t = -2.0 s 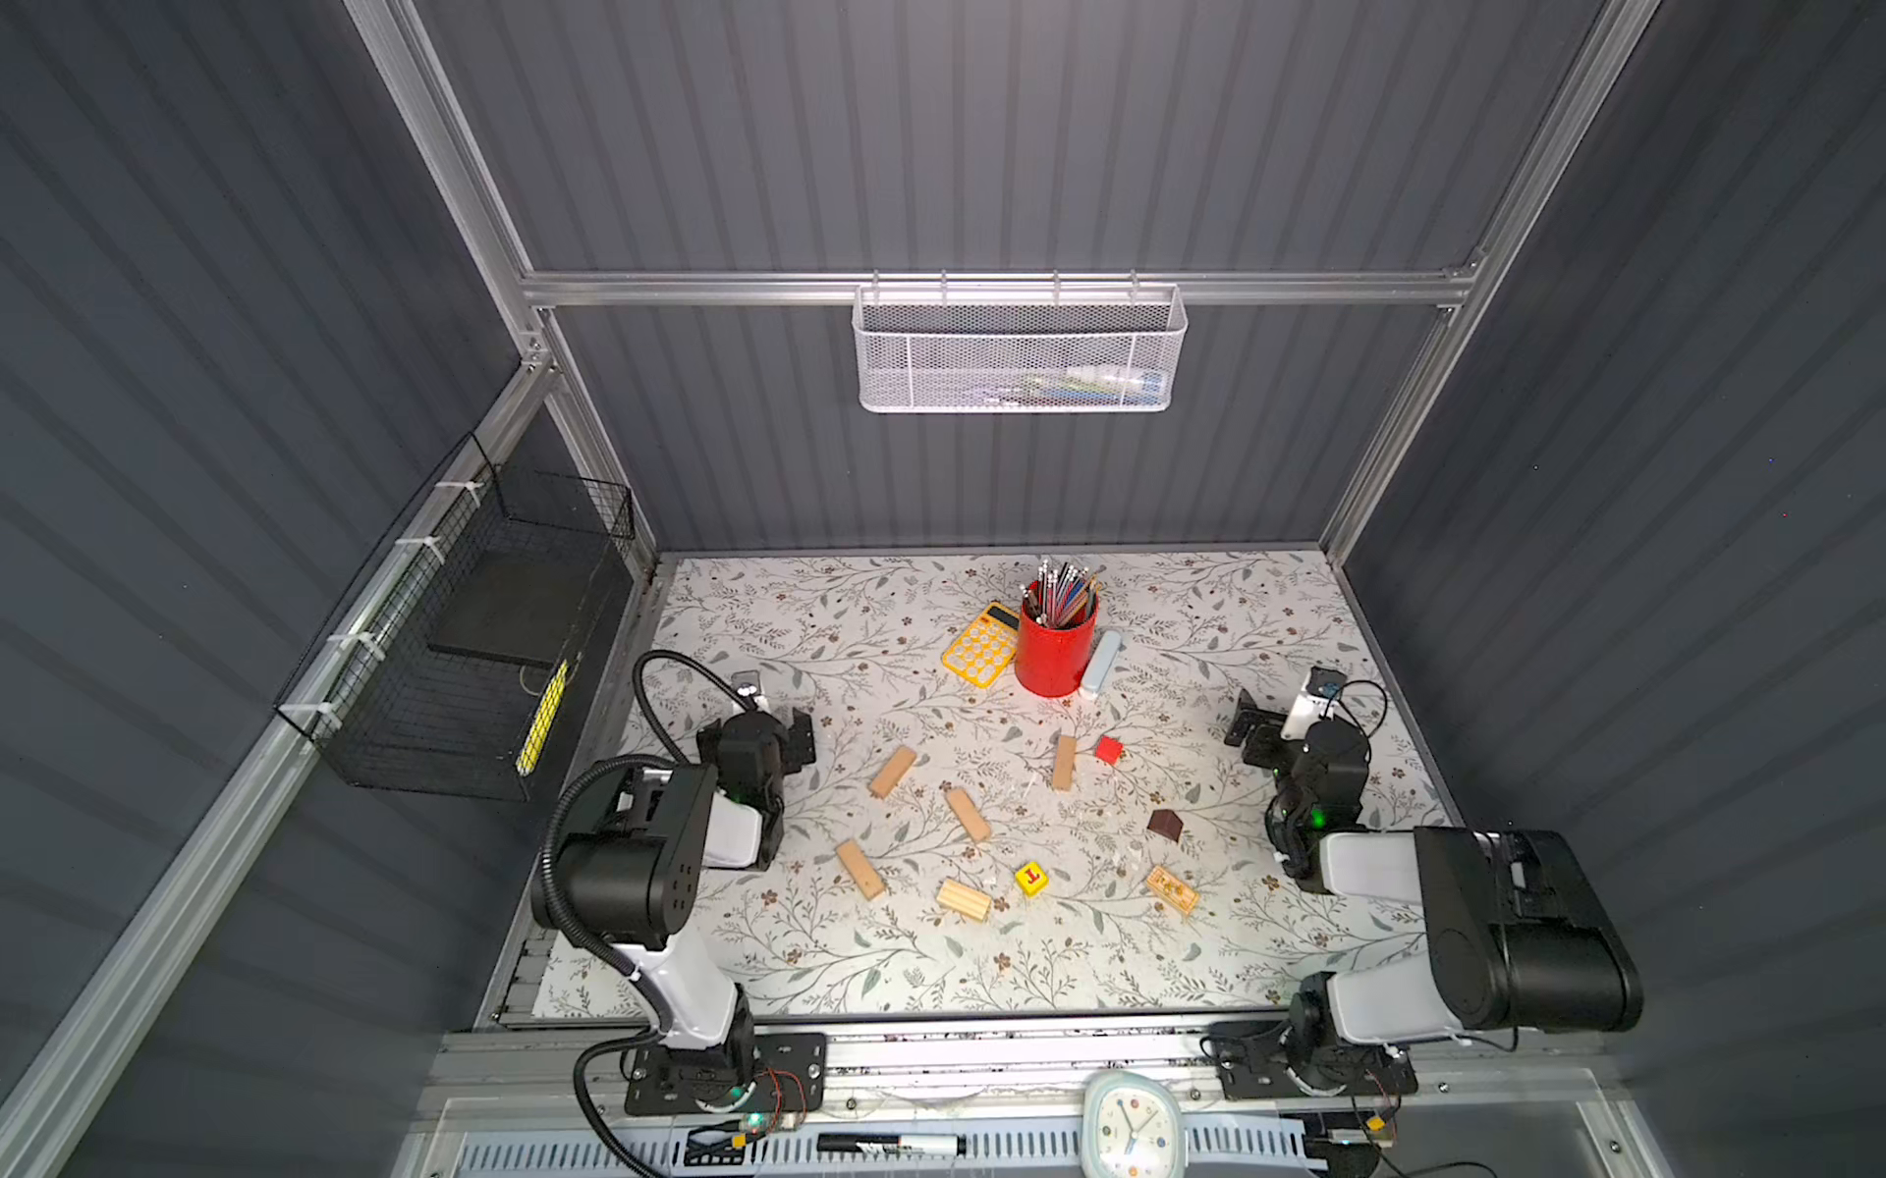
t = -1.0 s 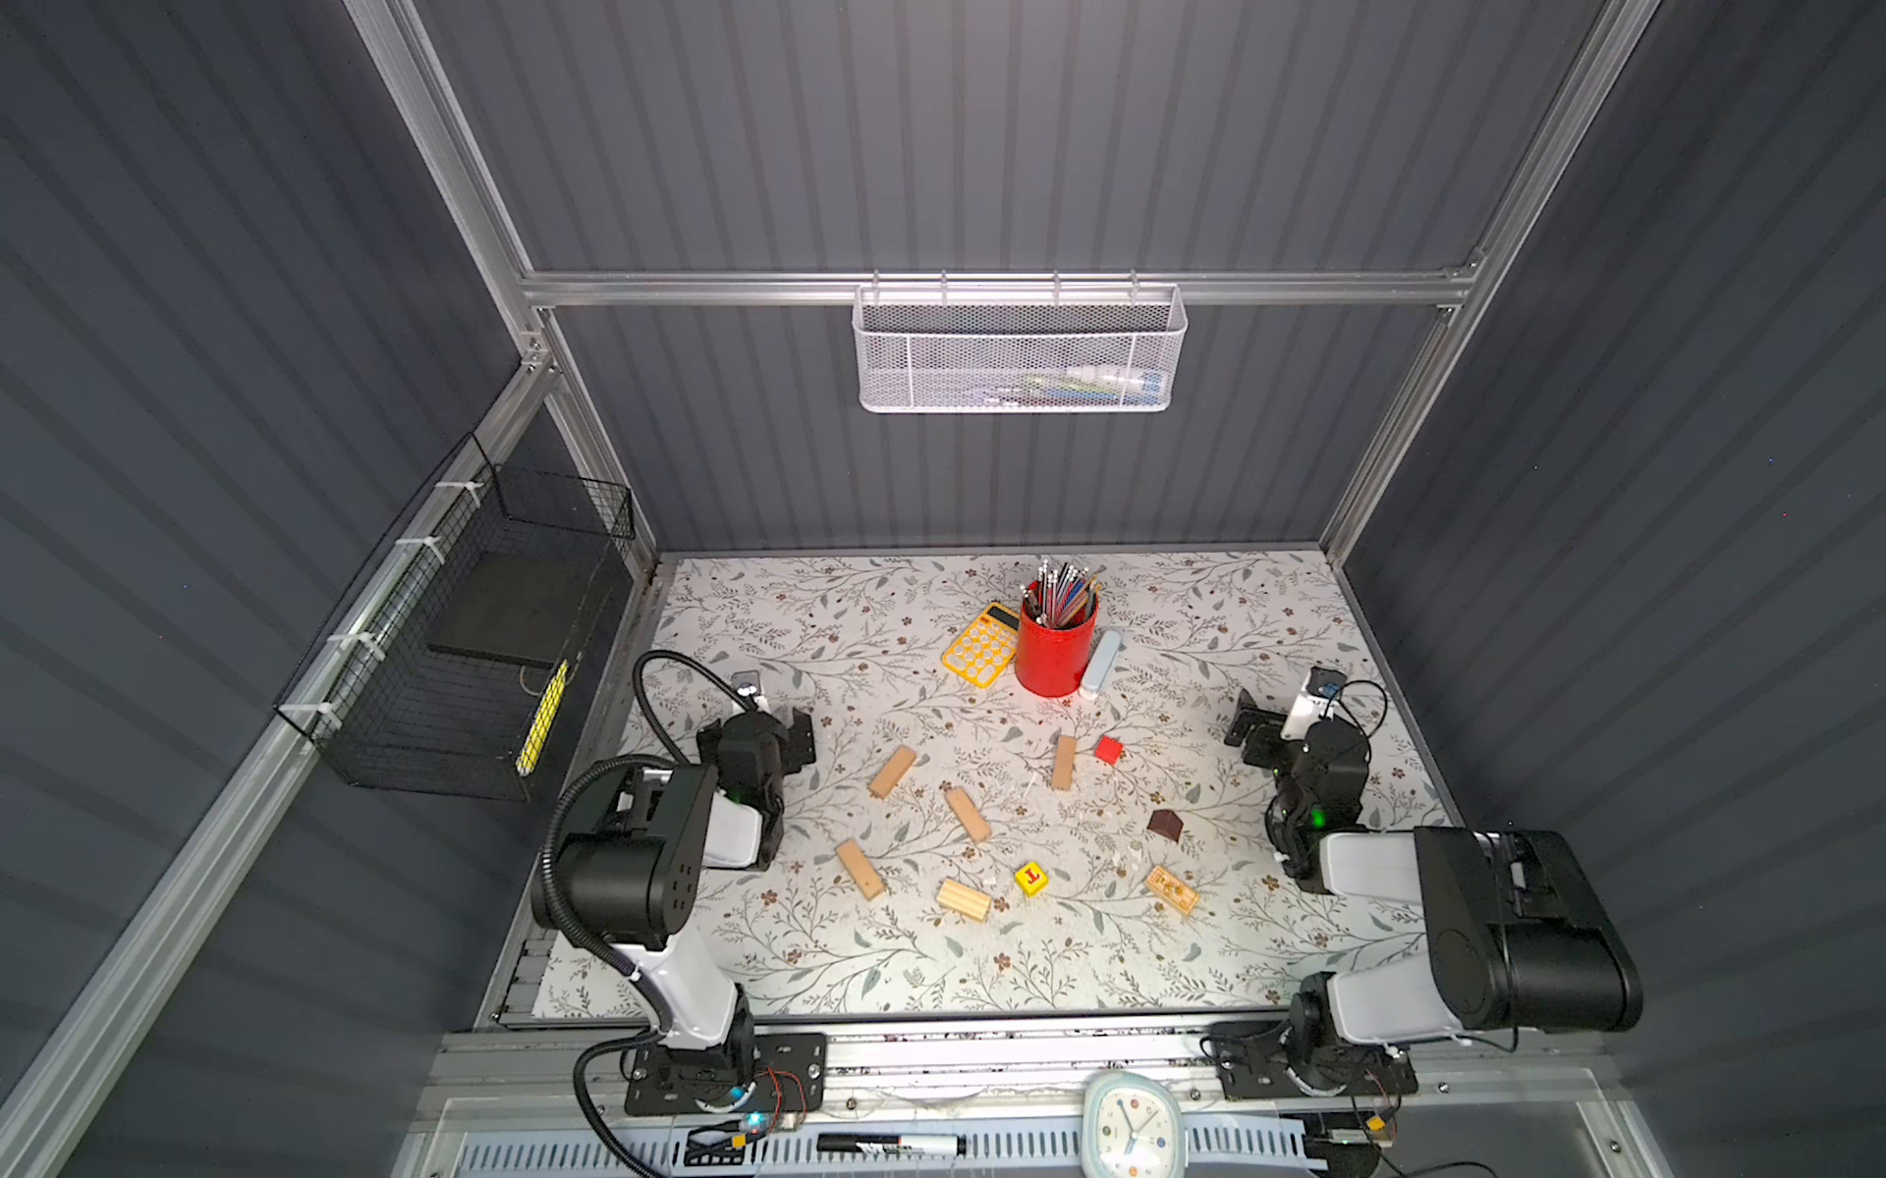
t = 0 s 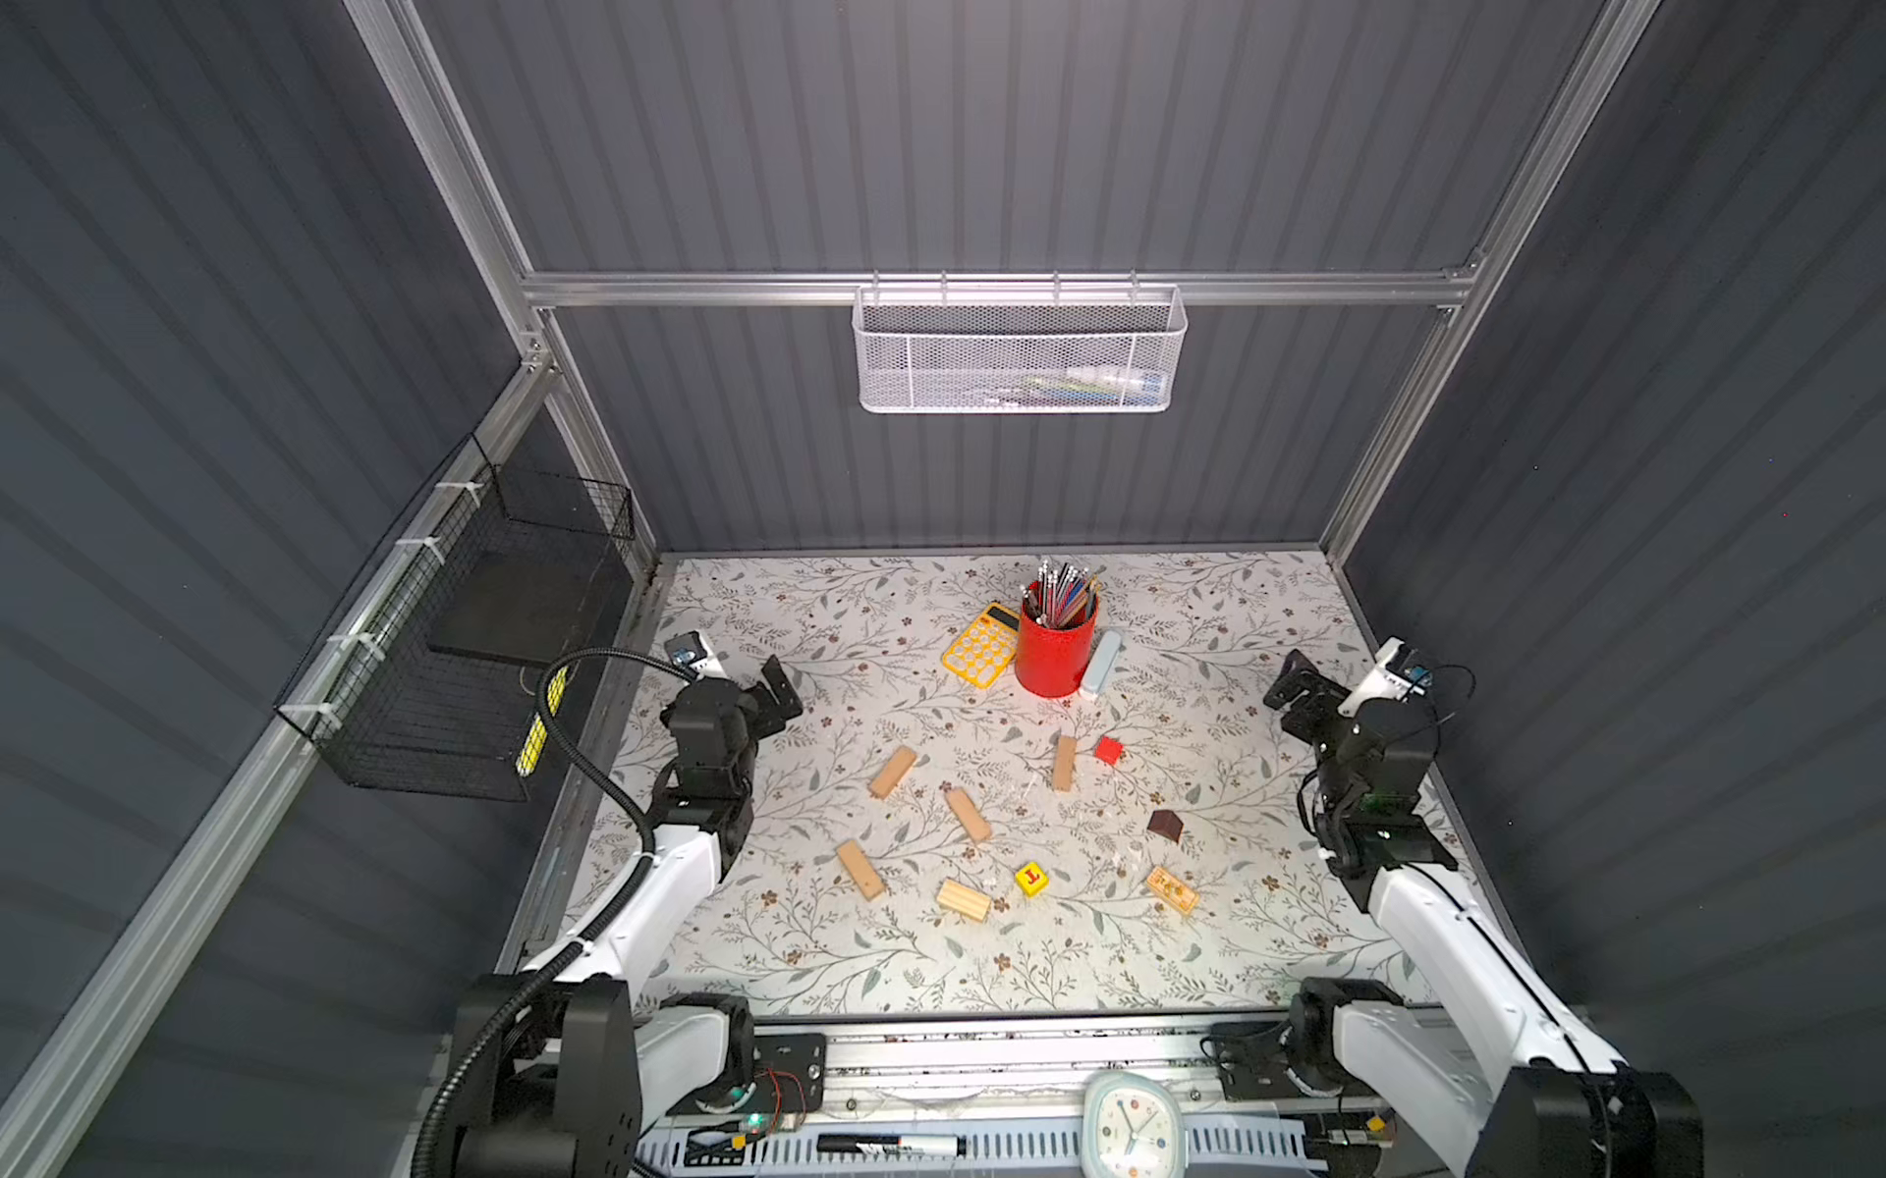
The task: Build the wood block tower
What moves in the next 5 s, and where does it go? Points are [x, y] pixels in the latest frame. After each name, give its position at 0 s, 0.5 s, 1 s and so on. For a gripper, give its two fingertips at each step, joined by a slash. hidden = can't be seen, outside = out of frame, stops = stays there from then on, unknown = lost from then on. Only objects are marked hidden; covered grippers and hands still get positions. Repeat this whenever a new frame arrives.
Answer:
wooden block: [890, 772] [890, 772] [890, 772] [892, 772] [900, 772] [932, 762] stops
robot's left gripper: [703, 689]/[774, 661] [769, 731]/[833, 702] [856, 762]/[923, 759] [882, 768]/[918, 772] [897, 763]/[913, 764] [932, 753]/[948, 753] [938, 748]/[955, 747] [935, 748]/[961, 746] [918, 747]/[953, 743] [852, 771]/[906, 759] [814, 804]/[887, 781]
robot's right gripper: [1293, 650]/[1364, 683] [1208, 681]/[1268, 711] [1089, 776]/[1151, 779] [1065, 796]/[1127, 797] [1062, 795]/[1124, 796] [1059, 793]/[1120, 795] [1059, 792]/[1121, 794] [1058, 784]/[1120, 786] [1039, 790]/[1101, 779] [991, 826]/[1045, 801] [965, 835]/[1005, 815]

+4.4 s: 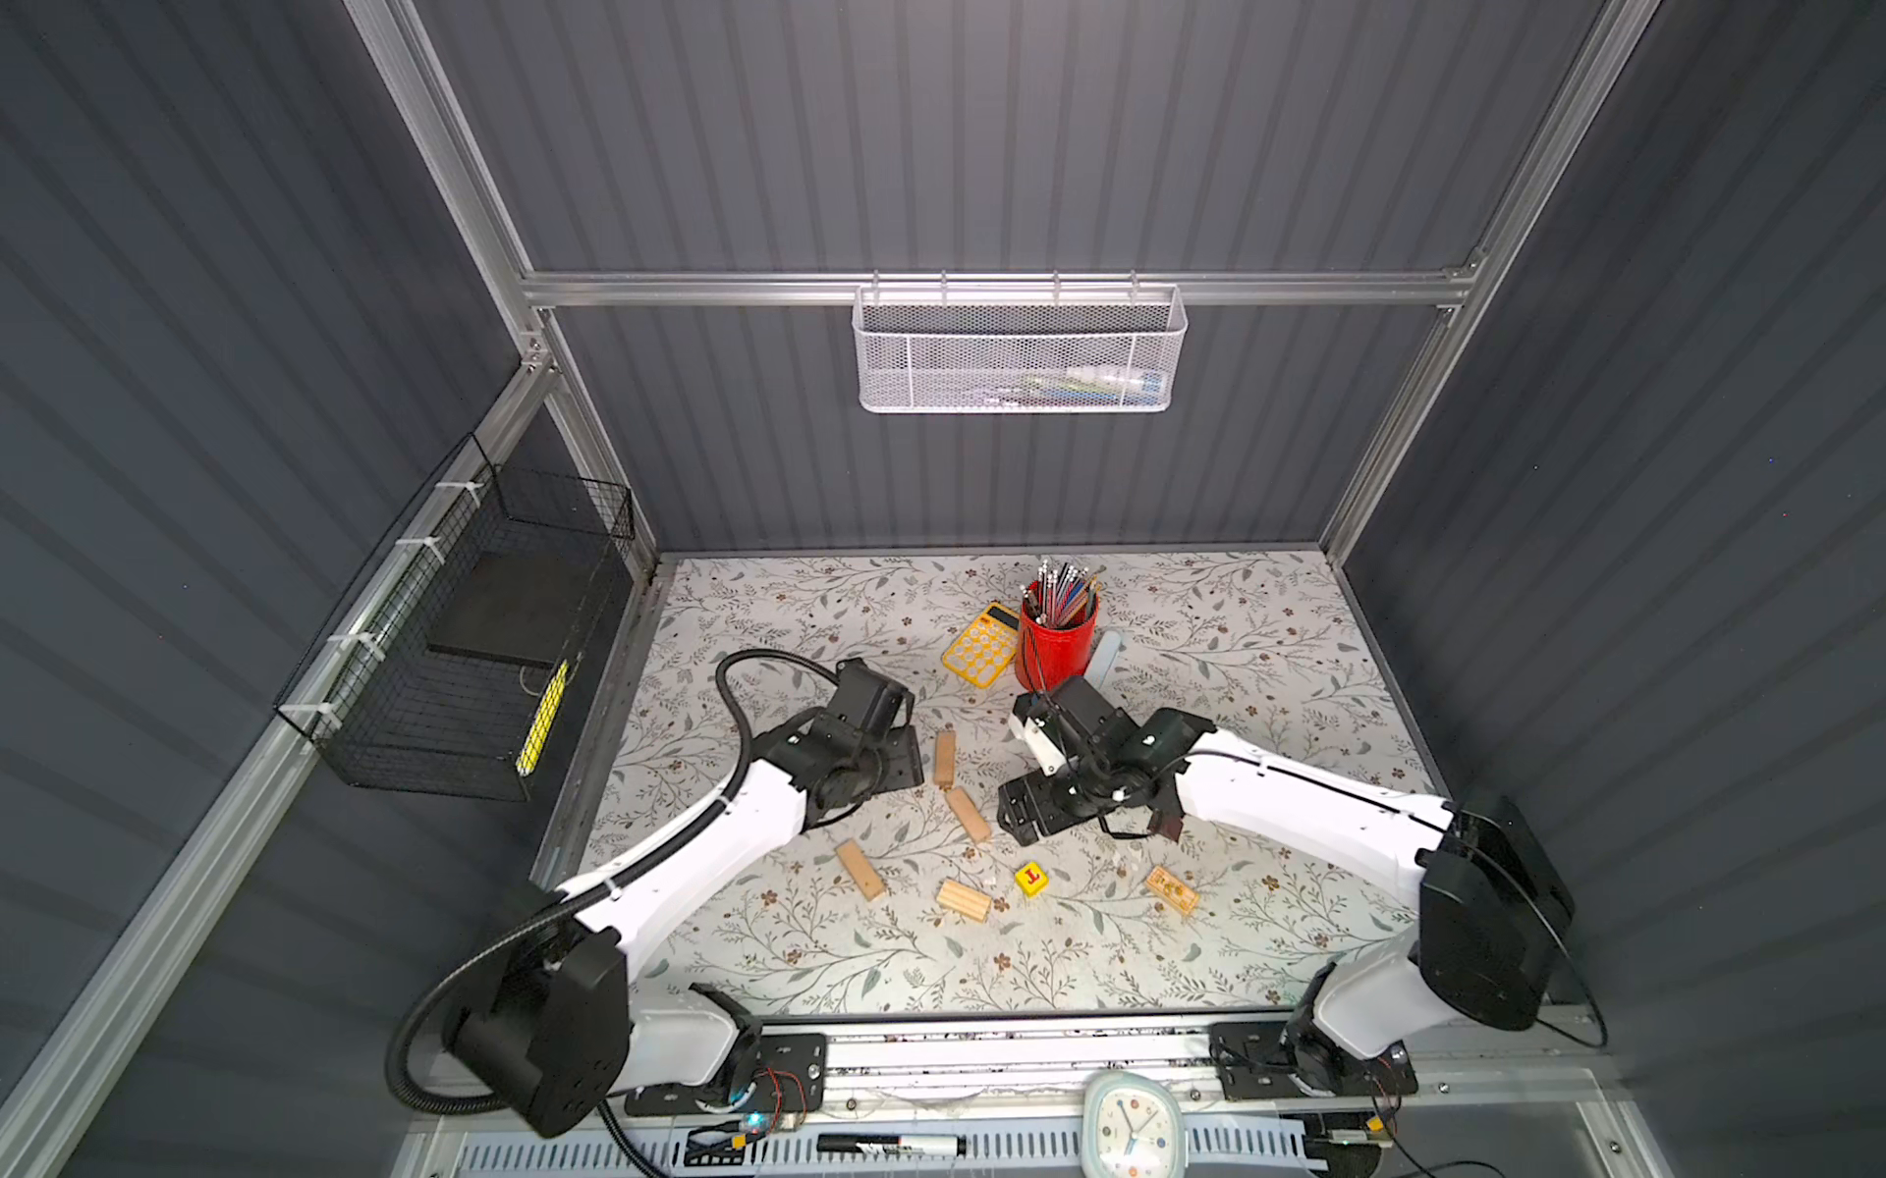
wooden block: [967, 813] hidden hidden hidden hidden hidden [981, 757] stops
robot's left gripper: [865, 764]/[916, 755] [816, 803]/[889, 780] [808, 813]/[881, 787] [807, 817]/[880, 789] [821, 813]/[891, 786] [853, 797]/[917, 769] [856, 790]/[917, 763] [865, 773]/[923, 748] [900, 763]/[935, 747] [926, 760]/[948, 750] [939, 757]/[951, 752]
robot's right gripper: [1000, 820]/[1056, 796] [969, 836]/[1011, 815] [959, 827]/[987, 814] [965, 827]/[980, 819] [1001, 816]/[1016, 812] [983, 780]/[999, 778] [972, 761]/[987, 761] [980, 751]/[1004, 751] [988, 747]/[1007, 751] [986, 759]/[999, 762] [979, 756]/[986, 758]

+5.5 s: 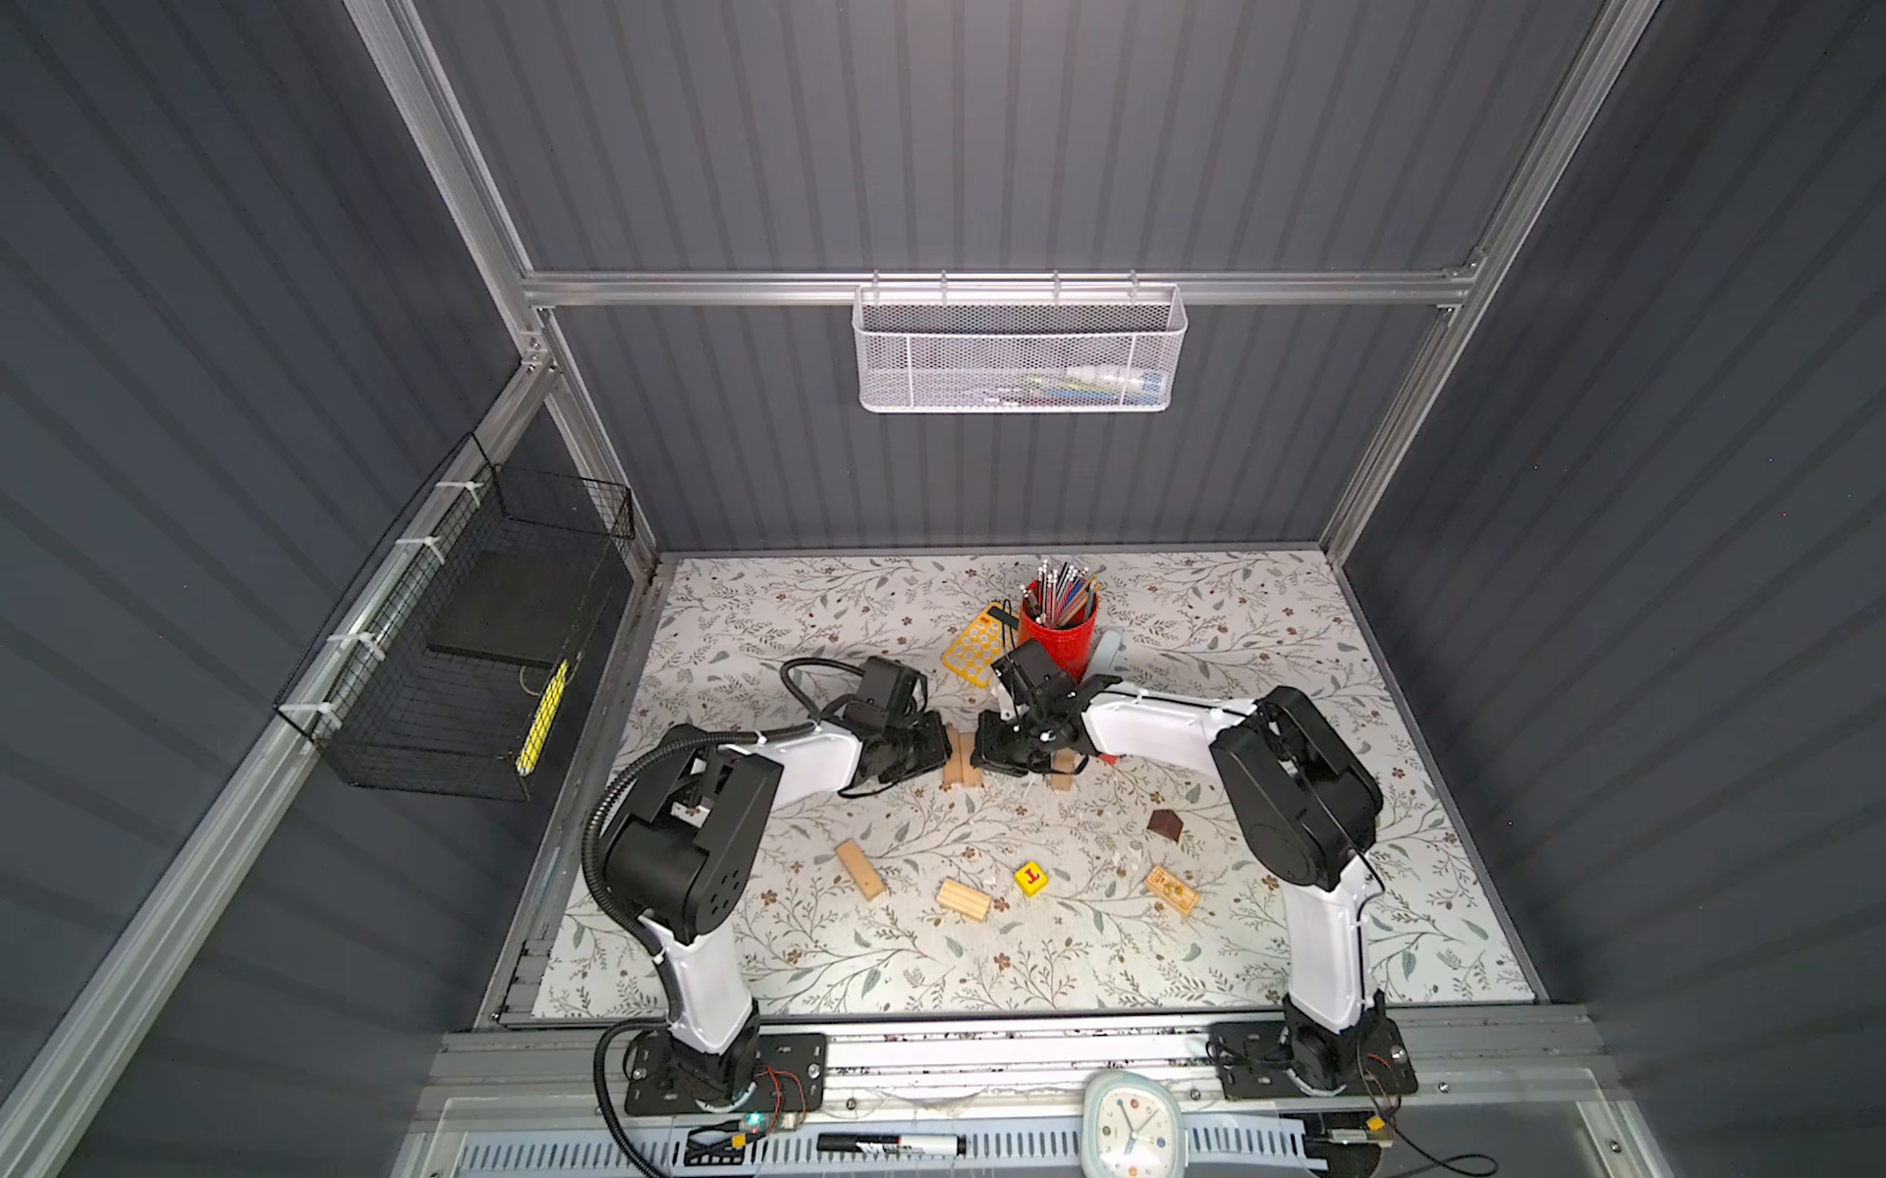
robot's left gripper: [944, 753]/[953, 750] [941, 757]/[950, 755] [936, 767]/[949, 765] [933, 749]/[946, 747] [926, 749]/[940, 746] [924, 745]/[937, 742] [922, 746]/[940, 741] [919, 746]/[937, 741] [911, 749]/[930, 744] [908, 750]/[927, 744] [877, 786]/[912, 776]
robot's right gripper: [973, 758]/[979, 760] [976, 756]/[982, 757] [979, 758]/[989, 760] [974, 789]/[979, 790] [972, 782]/[976, 782] [970, 778]/[974, 778] [980, 767]/[984, 768] [988, 761]/[991, 762] [983, 765]/[986, 766] [981, 766]/[984, 766] [1018, 783]/[1031, 783]

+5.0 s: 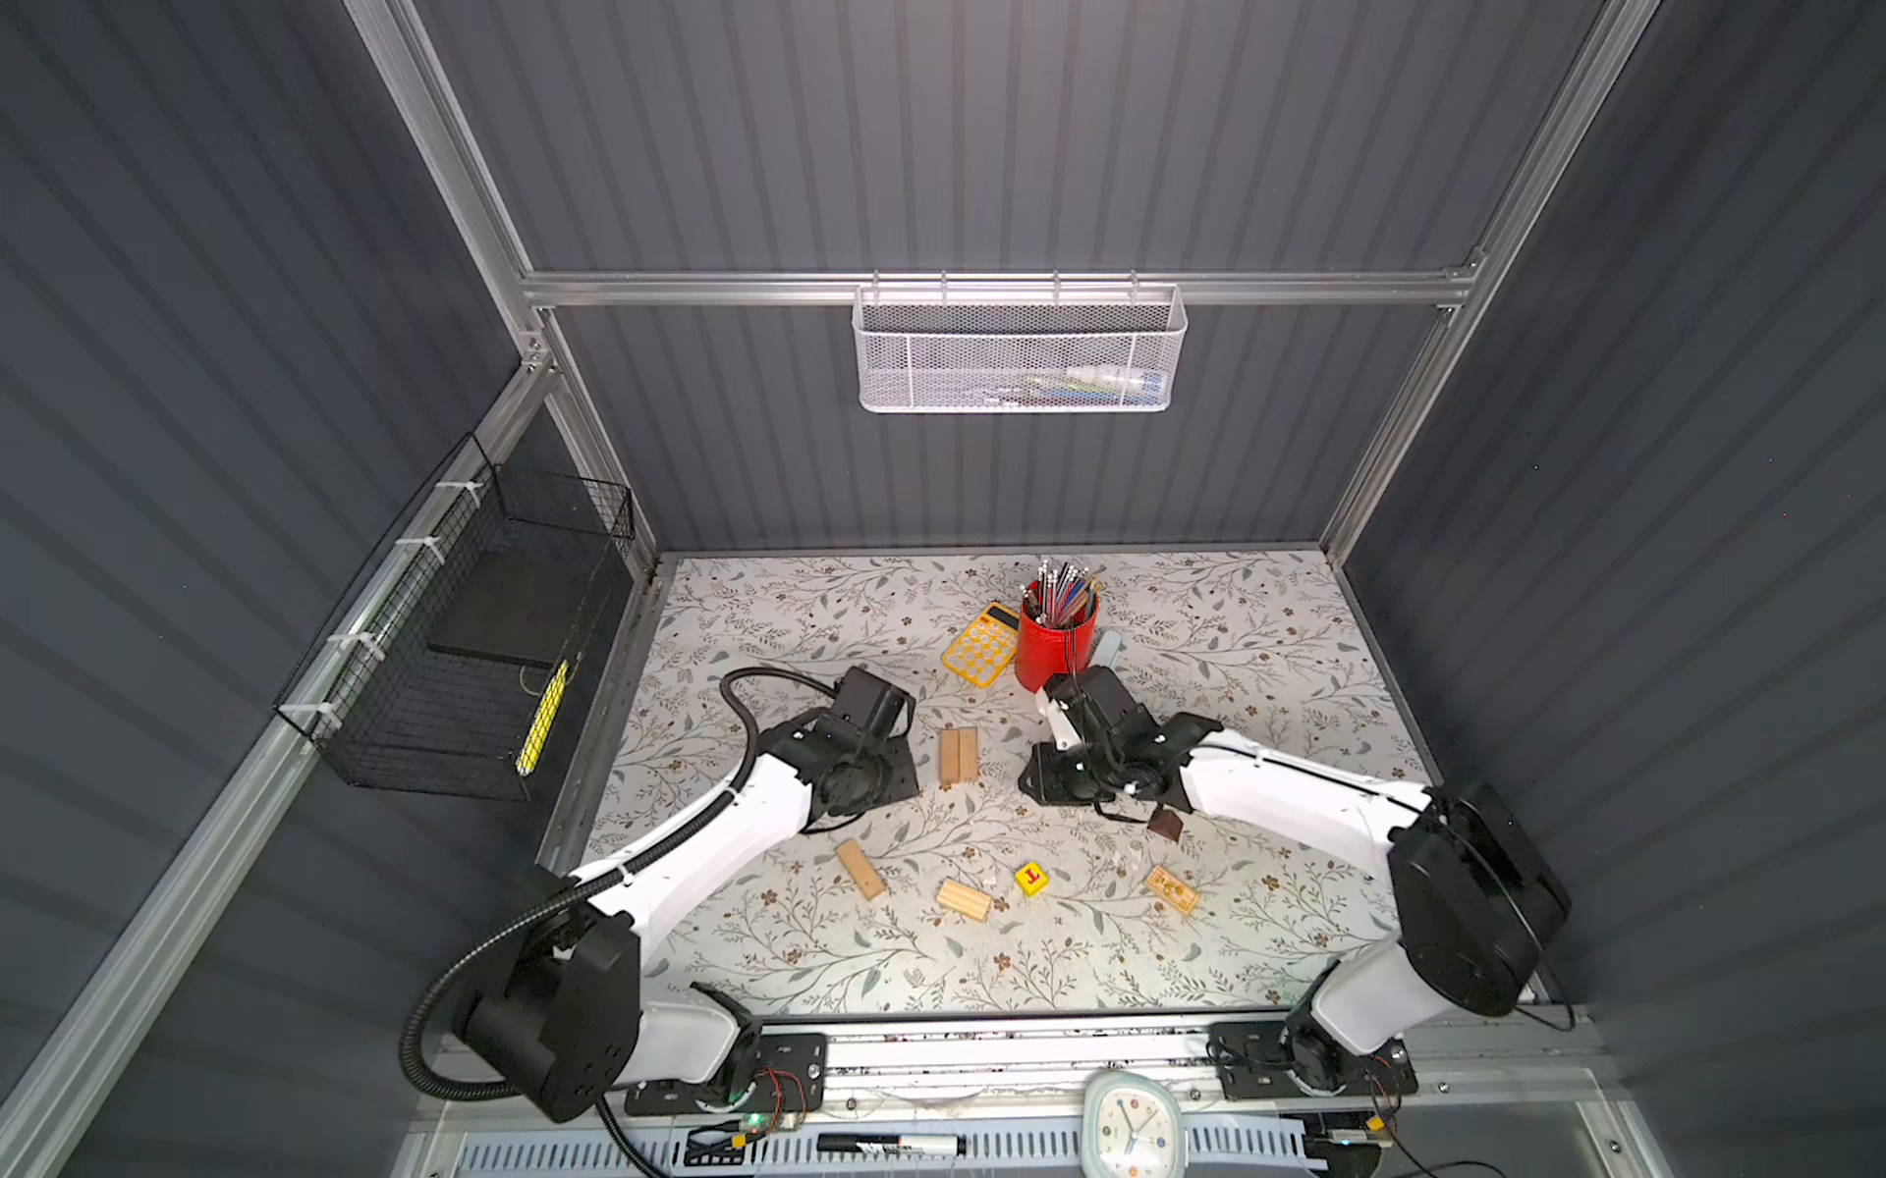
wooden block: [860, 869] hidden hidden hidden hidden hidden hidden hidden [947, 749] stops
robot's left gripper: [877, 786]/[912, 776] [854, 881]/[905, 863] [850, 887]/[890, 866] [852, 878]/[880, 862] [862, 873]/[878, 865] [879, 827]/[897, 823] [916, 770]/[934, 770] [932, 749]/[949, 751] stops
robot's right gripper: [1018, 783]/[1031, 783] [1007, 842]/[1029, 837] [999, 837]/[1026, 831] [999, 833]/[1028, 828] [1000, 825]/[1031, 822] [1009, 803]/[1044, 803] [1019, 783]/[1058, 787] [1020, 764]/[1063, 770] [1023, 746]/[1073, 755] stops

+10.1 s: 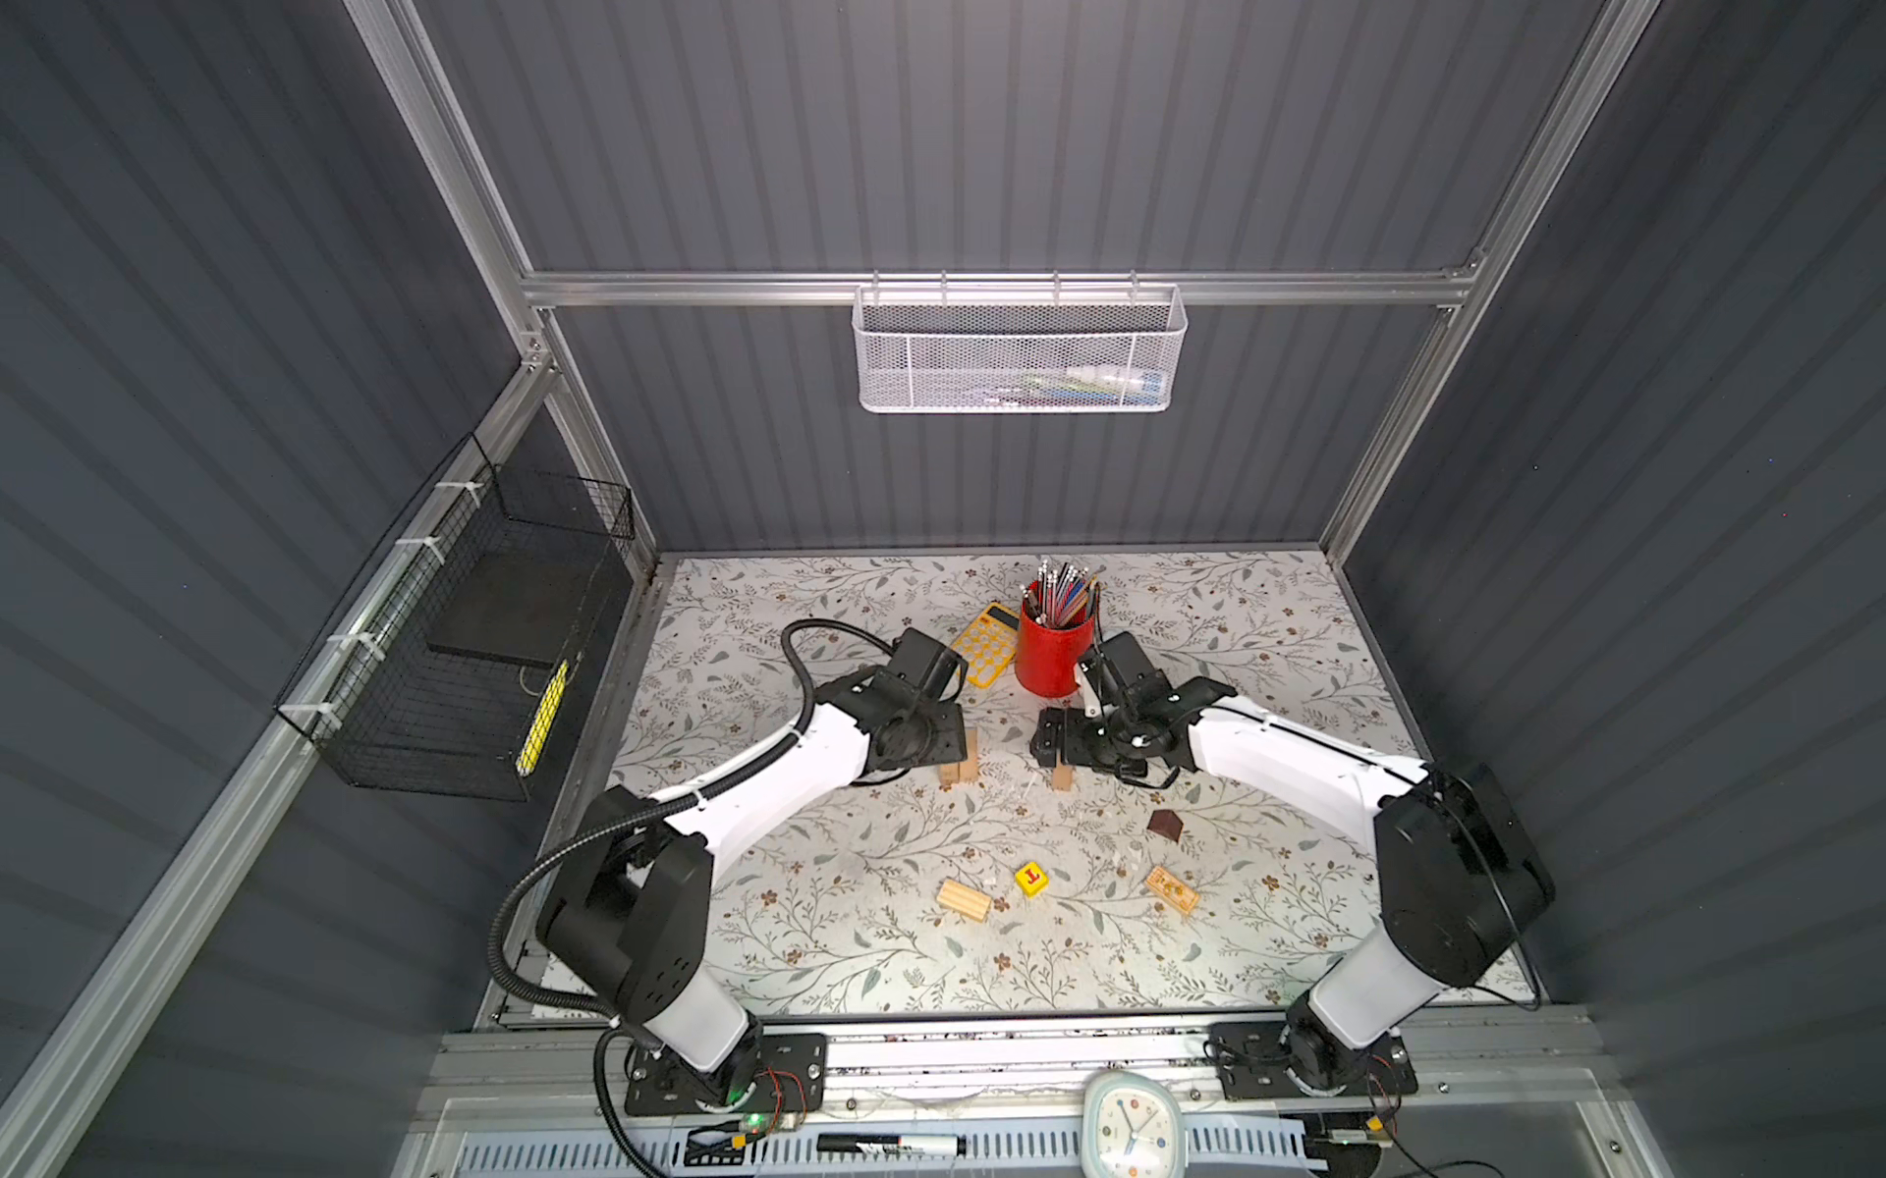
wooden block: [1064, 760] [1064, 760] [1064, 760] [1064, 760] [1064, 760] hidden hidden [969, 748] stops
robot's left gripper: [914, 744]/[959, 739] [891, 751]/[959, 742] [884, 751]/[956, 739] [883, 751]/[954, 737] [883, 748]/[955, 733] [881, 742]/[935, 725] [884, 748]/[922, 731] stops
robot's right gripper: [1033, 746]/[1092, 752] [1042, 764]/[1086, 767] [1045, 761]/[1077, 764] [1047, 760]/[1073, 762] [1052, 762]/[1068, 763] [1020, 758]/[1036, 757] [978, 751]/[993, 751] stops

